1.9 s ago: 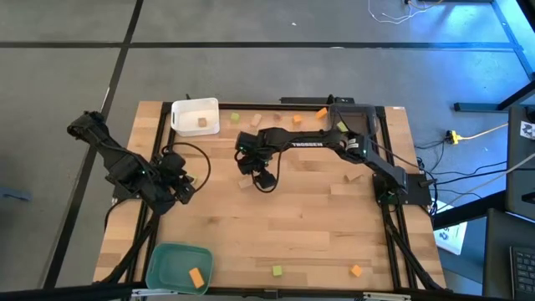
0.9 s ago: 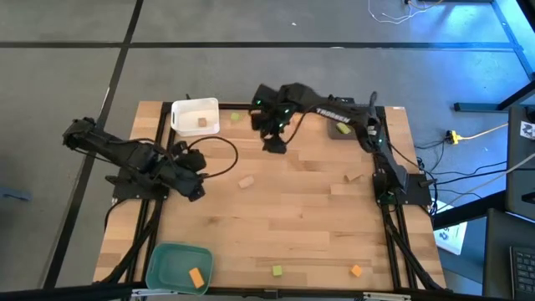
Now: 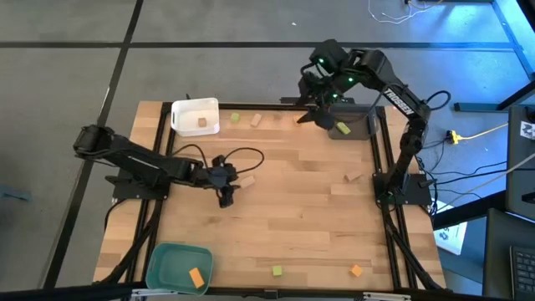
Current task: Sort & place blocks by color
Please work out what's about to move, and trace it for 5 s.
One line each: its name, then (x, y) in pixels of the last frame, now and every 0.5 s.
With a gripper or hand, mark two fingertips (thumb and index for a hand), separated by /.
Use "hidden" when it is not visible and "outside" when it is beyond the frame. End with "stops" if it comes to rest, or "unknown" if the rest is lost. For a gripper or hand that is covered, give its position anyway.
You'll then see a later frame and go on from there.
robot's left gripper: (240, 178)/(241, 187) (244, 180)/(245, 188) (243, 179)/(246, 187) (243, 177)/(246, 184) (244, 177)/(248, 187) (243, 179)/(248, 189) (243, 179)/(246, 188) (242, 182)/(244, 187) (239, 150)/(243, 154) (198, 117)/(203, 118) (186, 120)/(192, 120)

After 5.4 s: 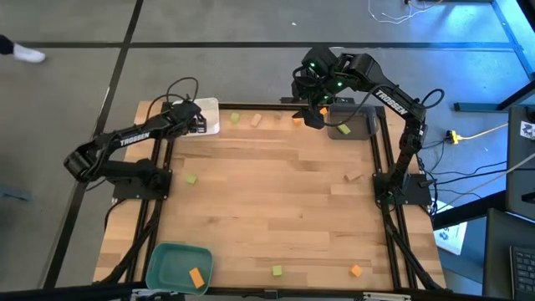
hand on the left: outside outside outside outside outside outside outside (209, 5)/(206, 9) (271, 20)/(268, 25) (348, 40)/(345, 45) (388, 52)/(384, 57)
robot's left gripper: (184, 123)/(192, 124) (199, 140)/(206, 142) (187, 172)/(191, 178) (193, 178)/(195, 184) (199, 175)/(202, 182) stops
robot's right gripper: (293, 118)/(292, 103) (293, 118)/(293, 104) (292, 117)/(291, 103) (294, 118)/(292, 104) (284, 114)/(283, 100) (288, 119)/(290, 107) (293, 142)/(294, 132) (308, 190)/(305, 181) (315, 206)/(311, 193) (336, 191)/(334, 177) (352, 181)/(351, 168)

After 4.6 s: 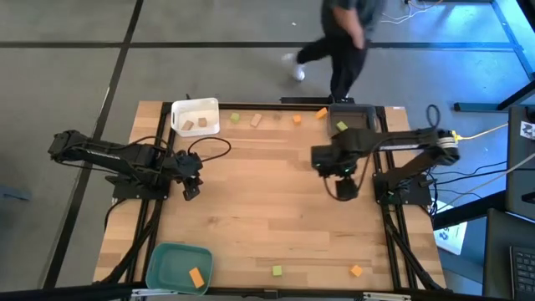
plain wooden block: hidden hidden hidden hidden hidden hidden hidden hidden (282, 146) (268, 136) (256, 128)
hand on the left: (364, 43)/(360, 48) (395, 54)/(390, 59) (453, 51)/(446, 57) (512, 89)/(503, 95) outside outside outside outside outside outside outside
hand on the right: outside (466, 41)/(458, 43) (531, 55)/(527, 59) outside outside outside outside outside outside outside outside
robot's left gripper: (201, 176)/(203, 183) (202, 174)/(205, 181) (202, 173)/(205, 179) (202, 172)/(205, 179) (202, 172)/(205, 179) (202, 172)/(205, 179) (202, 172)/(205, 179) (202, 171)/(205, 178) (202, 171)/(205, 178) (203, 166)/(207, 172) (224, 147)/(228, 155)
robot's right gripper: (343, 186)/(341, 172) (354, 181)/(353, 168) (350, 178)/(351, 167) (352, 181)/(353, 170) (347, 182)/(347, 171) (347, 182)/(347, 171) (345, 178)/(346, 172) (320, 169)/(321, 163) (282, 154)/(282, 148) (261, 139)/(262, 134) (252, 135)/(252, 128)

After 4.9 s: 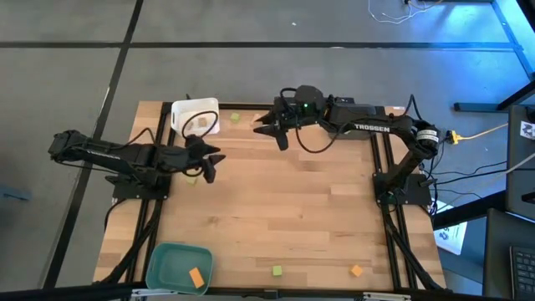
plain wooden block: (257, 125) (252, 140) (250, 145) (250, 145) (250, 145) (250, 145) (249, 145) (238, 133) hidden hidden hidden
robot's left gripper: (222, 150)/(226, 156) (229, 142)/(232, 151) (242, 146)/(244, 155) (245, 145)/(247, 154) (249, 145)/(251, 154) (251, 144)/(254, 152) (252, 145)/(253, 152) (245, 132)/(248, 137) (209, 110)/(215, 112) (190, 120)/(196, 120) (190, 125)/(196, 125)
robot's right gripper: (253, 131)/(253, 125) (249, 145)/(247, 137) (248, 149)/(245, 141) (247, 150)/(245, 142) (247, 150)/(245, 142) (247, 150)/(244, 142) (247, 150)/(244, 142) (249, 143)/(247, 129) (258, 133)/(256, 119) stops

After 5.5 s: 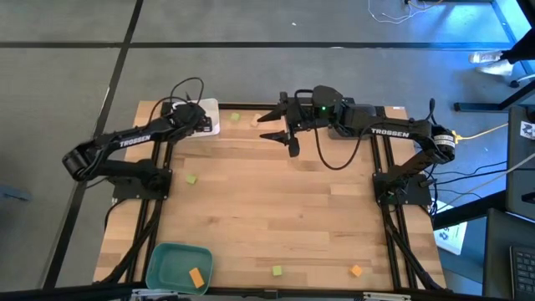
robot's left gripper: (191, 122)/(199, 122) (218, 141)/(222, 147) (203, 173)/(206, 179) (188, 175)/(195, 177) (197, 177)/(202, 182) (196, 181)/(197, 189) (191, 177)/(193, 185) (197, 179)/(199, 186) (202, 177)/(206, 184) (195, 181)/(199, 188) (190, 184)/(195, 191)
robot's right gripper: (259, 135)/(257, 120) (265, 135)/(264, 122) (270, 138)/(270, 126) stops

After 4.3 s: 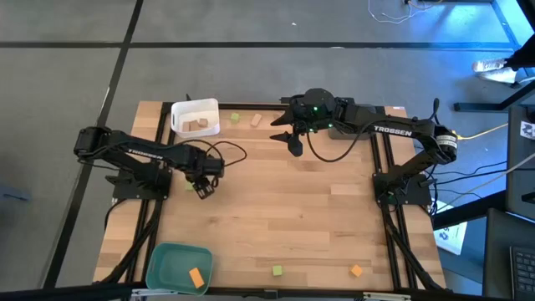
green cube: (191, 186) hidden hidden hidden hidden hidden hidden hidden hidden (263, 140) (267, 137)
robot's left gripper: (198, 177)/(202, 184) (191, 183)/(196, 191) (187, 185)/(192, 192) (186, 185)/(191, 192) (185, 183)/(190, 190) (187, 180)/(191, 187) (190, 182)/(193, 186) (198, 186)/(200, 188) (221, 178)/(222, 180) (261, 146)/(262, 148) (271, 147)/(270, 150)
robot's right gripper: (270, 137)/(271, 125) (270, 137)/(271, 125) (270, 137)/(271, 125) (270, 137)/(271, 125) (270, 137)/(270, 125) (268, 135)/(269, 123) (268, 135)/(269, 123) (268, 135)/(269, 123) (288, 128)/(291, 115) (310, 130)/(314, 117) (291, 144)/(289, 130)

